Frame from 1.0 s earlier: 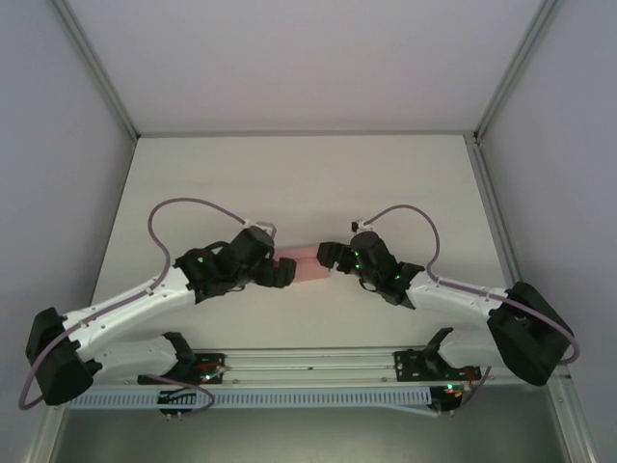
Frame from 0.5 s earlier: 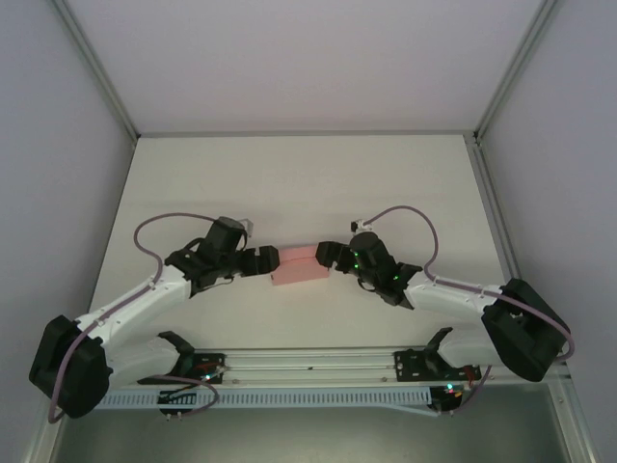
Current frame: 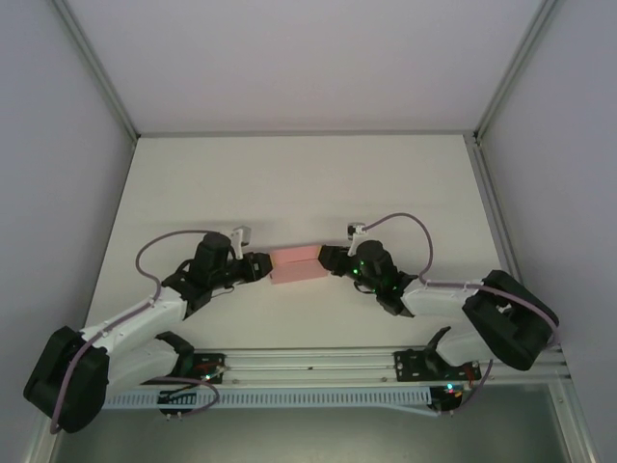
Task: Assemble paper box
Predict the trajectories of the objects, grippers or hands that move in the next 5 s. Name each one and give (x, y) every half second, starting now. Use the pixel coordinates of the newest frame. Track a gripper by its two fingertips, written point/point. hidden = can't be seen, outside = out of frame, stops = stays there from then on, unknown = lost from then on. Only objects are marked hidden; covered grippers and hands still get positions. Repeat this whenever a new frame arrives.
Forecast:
pink paper box: (298, 263) (299, 262) (298, 260) (298, 260) (298, 260) (298, 260) (299, 259) (308, 236) (317, 225) (321, 230) (322, 231)
robot's left gripper: (268, 260)/(273, 259) (267, 258)/(273, 257) (241, 226)/(272, 221) (219, 214)/(253, 207) (211, 214)/(245, 207) (210, 218)/(244, 211) (210, 223)/(243, 216) (207, 222)/(241, 215) (205, 223)/(239, 215) (205, 223)/(238, 215) (203, 218)/(238, 212)
robot's right gripper: (320, 248)/(327, 248) (322, 248)/(327, 248) (318, 231)/(340, 230) (297, 239)/(318, 211) (289, 268)/(296, 235) (289, 274)/(293, 242) (293, 262)/(294, 250) (303, 231)/(304, 218) (313, 225)/(312, 214) (318, 255)/(316, 223) (310, 249)/(311, 212)

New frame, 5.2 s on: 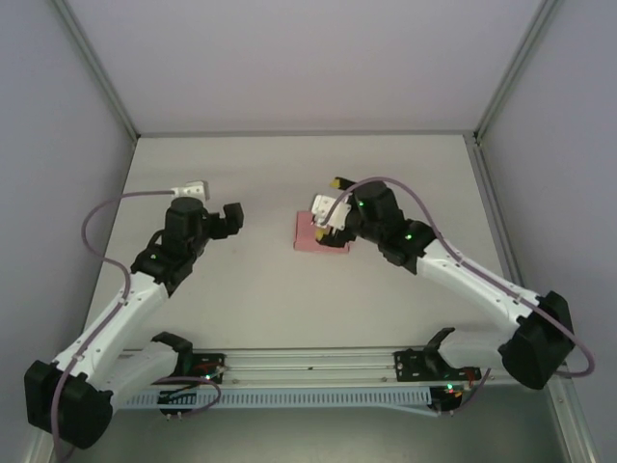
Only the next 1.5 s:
robot's left gripper: (196, 208)/(232, 202) (161, 212)/(199, 205) (157, 223)/(192, 216) (164, 216)/(198, 212)
robot's right gripper: (317, 224)/(329, 186) (400, 196)/(437, 193) (408, 203)/(444, 204) (406, 202)/(441, 204)

